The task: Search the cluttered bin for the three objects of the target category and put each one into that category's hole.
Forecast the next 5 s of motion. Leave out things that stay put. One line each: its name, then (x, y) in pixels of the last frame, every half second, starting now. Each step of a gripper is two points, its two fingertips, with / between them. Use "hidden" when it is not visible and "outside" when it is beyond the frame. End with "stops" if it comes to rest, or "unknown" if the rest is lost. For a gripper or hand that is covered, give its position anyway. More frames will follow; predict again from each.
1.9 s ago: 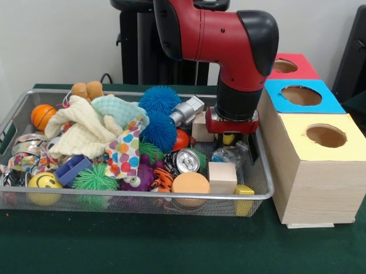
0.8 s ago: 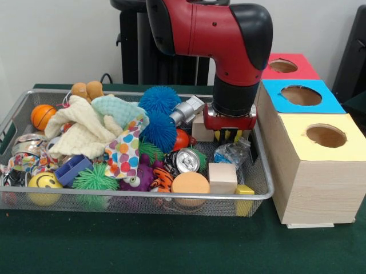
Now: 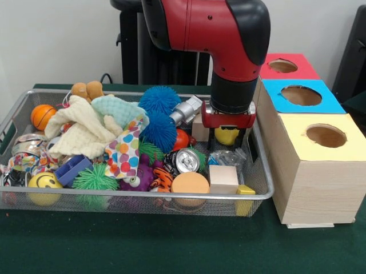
wooden cube: (224, 182) (224, 182) (224, 189) stops
gripper: (230, 150)/(211, 150) (231, 152)/(213, 152) (234, 156)/(215, 157) (239, 148)/(219, 148) (246, 155)/(225, 154) (259, 143)/(237, 138) (251, 133)/(232, 126) (232, 120)/(215, 112) (231, 110)/(214, 102) (239, 132)/(224, 122) (205, 139)/(192, 128)

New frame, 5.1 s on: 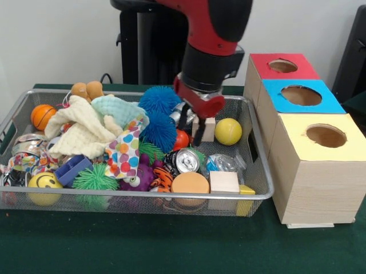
crushed black soda can: (182, 162) (186, 164) (193, 166) (198, 166) (199, 166) (199, 166) (200, 168) stops
gripper: (192, 140)/(180, 129) (168, 150)/(158, 138) (180, 150)/(169, 138) (217, 139)/(202, 127) (225, 137)/(211, 126) (211, 165)/(198, 154) (221, 175)/(207, 164) (244, 176)/(229, 165) (242, 162)/(227, 152) (227, 137)/(214, 127) (211, 136)/(199, 126)

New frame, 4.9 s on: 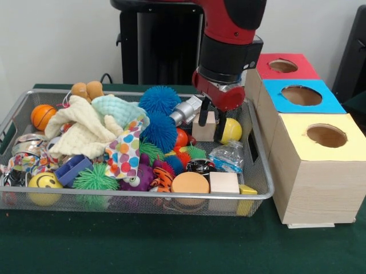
gripper: (212, 135)/(200, 124) (214, 141)/(202, 130) (218, 134)/(206, 124) (218, 133)/(206, 123) (218, 133)/(206, 123) (219, 134)/(207, 123) (226, 134)/(213, 124) (231, 134)/(218, 124) (229, 135)/(216, 125) (224, 136)/(212, 126) (224, 140)/(212, 130)

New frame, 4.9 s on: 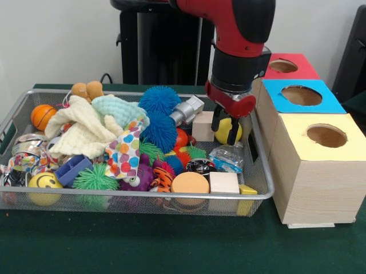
crushed clear plastic bottle: (226, 158) (225, 161) (225, 166) (225, 168) (225, 168) (225, 168) (225, 168) (225, 168) (227, 166) (228, 158) (233, 139)
crushed black soda can: (201, 169) (199, 168) (202, 163) (209, 162) (209, 162) (209, 162) (209, 162) (209, 162) (210, 161) (210, 163) (215, 167)
gripper: (224, 139)/(212, 129) (224, 158)/(211, 148) (217, 173)/(204, 164) (219, 176)/(204, 169) (219, 176)/(205, 169) (218, 176)/(205, 169) (217, 175)/(205, 169) (218, 175)/(205, 169) (218, 174)/(206, 168) (222, 162)/(212, 156) (229, 130)/(222, 125)

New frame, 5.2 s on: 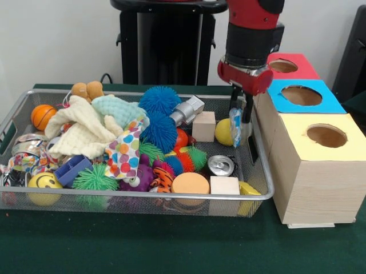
crushed clear plastic bottle: (240, 127) (248, 107) (253, 85) (260, 59) (274, 52) (285, 68) (290, 88) (295, 91) (304, 92) (308, 91) (304, 88)
gripper: (240, 116)/(233, 112) (248, 103)/(241, 99) (252, 81)/(244, 77) (255, 49)/(247, 45) (268, 37)/(259, 33) (285, 61)/(275, 58) (288, 80)/(278, 78) (292, 83)/(282, 81) (300, 84)/(289, 82) (303, 84)/(292, 82) (299, 81)/(288, 79)

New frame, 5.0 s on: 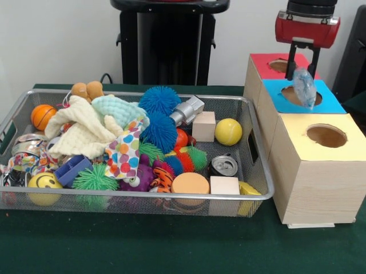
crushed clear plastic bottle: (304, 88) (295, 86) (292, 87) (297, 92) (298, 95) (294, 101) hidden hidden hidden hidden hidden
gripper: (299, 81)/(288, 79) (284, 78)/(275, 76) (286, 80)/(277, 78) (293, 89)/(284, 88) (294, 89)/(285, 88) (301, 90)/(285, 88) (306, 92)/(285, 89) (306, 93)/(285, 90) (290, 98)/(269, 97) (292, 97)/(270, 97) (293, 97)/(272, 97)

